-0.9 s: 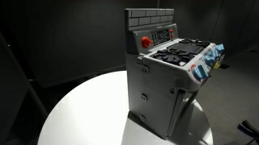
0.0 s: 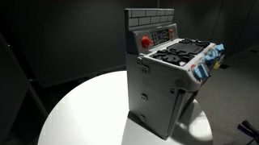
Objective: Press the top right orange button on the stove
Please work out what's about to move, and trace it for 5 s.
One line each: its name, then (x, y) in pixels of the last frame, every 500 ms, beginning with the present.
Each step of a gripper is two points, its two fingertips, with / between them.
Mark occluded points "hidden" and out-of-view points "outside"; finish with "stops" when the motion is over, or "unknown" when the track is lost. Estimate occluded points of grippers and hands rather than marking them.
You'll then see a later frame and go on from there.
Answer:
black robot gripper: outside outside outside (195, 33)/(211, 30) (183, 33)/(198, 29) (175, 32)/(190, 29) (173, 32)/(187, 30) (175, 31)/(189, 29) (191, 32)/(204, 29) (218, 37)/(230, 34) (232, 39)/(243, 35)

